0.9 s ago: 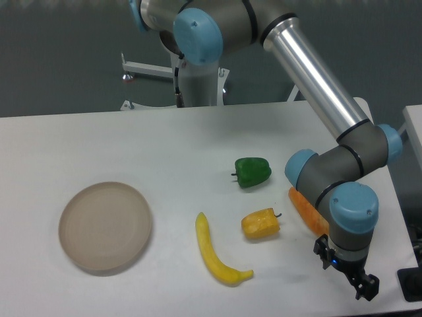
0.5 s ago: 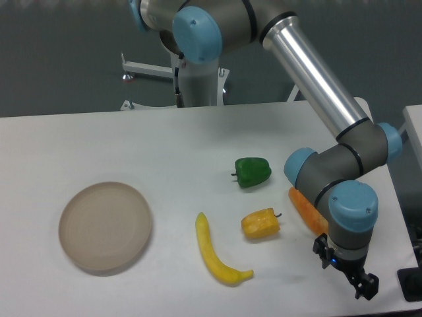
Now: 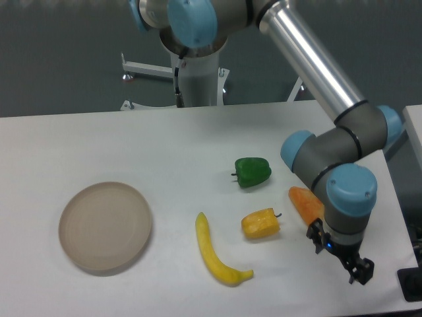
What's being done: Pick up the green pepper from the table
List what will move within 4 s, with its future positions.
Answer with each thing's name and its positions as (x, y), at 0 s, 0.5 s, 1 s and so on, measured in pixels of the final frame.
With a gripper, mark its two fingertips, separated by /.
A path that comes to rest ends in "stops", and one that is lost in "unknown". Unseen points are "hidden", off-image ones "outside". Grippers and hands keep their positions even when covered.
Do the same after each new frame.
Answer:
gripper: (353, 280)/(322, 252) (322, 243)/(294, 213) (262, 203)/(245, 171) (247, 187)/(236, 156) (262, 184)/(253, 153) (264, 185)/(256, 155) (259, 185)/(251, 155) (256, 185)/(249, 155) (255, 181)/(249, 162)

